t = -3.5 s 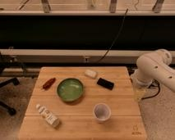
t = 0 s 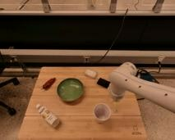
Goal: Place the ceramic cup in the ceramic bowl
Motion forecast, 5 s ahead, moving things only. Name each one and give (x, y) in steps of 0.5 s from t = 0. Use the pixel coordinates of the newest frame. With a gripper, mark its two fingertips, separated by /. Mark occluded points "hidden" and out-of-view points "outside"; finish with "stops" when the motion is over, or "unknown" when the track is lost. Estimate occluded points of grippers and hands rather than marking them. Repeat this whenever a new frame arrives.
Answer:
white cup: (102, 113) (102, 113) (102, 113) (102, 113) (100, 110) (99, 108) (97, 106) (95, 104) (94, 101) (92, 99) (90, 97)
robot's right gripper: (114, 113)/(108, 93) (115, 113)/(108, 94) (110, 113)/(103, 93) (106, 114)/(100, 95) (105, 115)/(99, 96) (102, 116)/(97, 98) (101, 112)/(98, 105) (99, 105)/(99, 104) (97, 101)/(97, 100) (95, 96)/(94, 95) (91, 94)/(91, 93)

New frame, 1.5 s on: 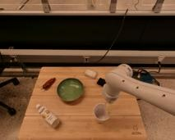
white cup: (102, 113) (100, 110) (99, 108) (97, 106) (95, 104) (94, 101) (92, 99) (90, 97) (89, 95) (87, 93) (83, 92)
robot's right gripper: (106, 114)/(100, 95) (105, 115)/(99, 96) (102, 116)/(97, 98) (101, 112)/(98, 105) (99, 105)/(99, 104) (97, 101)/(97, 100) (95, 96)/(94, 95) (91, 94)/(91, 93) (88, 92)/(87, 91) (83, 91)/(83, 90) (79, 89)/(79, 88)

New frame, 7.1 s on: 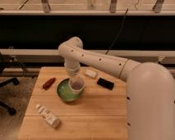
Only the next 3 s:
white cup: (77, 85) (77, 85) (77, 86) (77, 86) (76, 86) (73, 87) (71, 88)
robot's right gripper: (73, 84)/(72, 83) (73, 84)/(72, 83) (75, 86)/(71, 82) (75, 86)/(71, 82) (76, 87)/(70, 81) stops

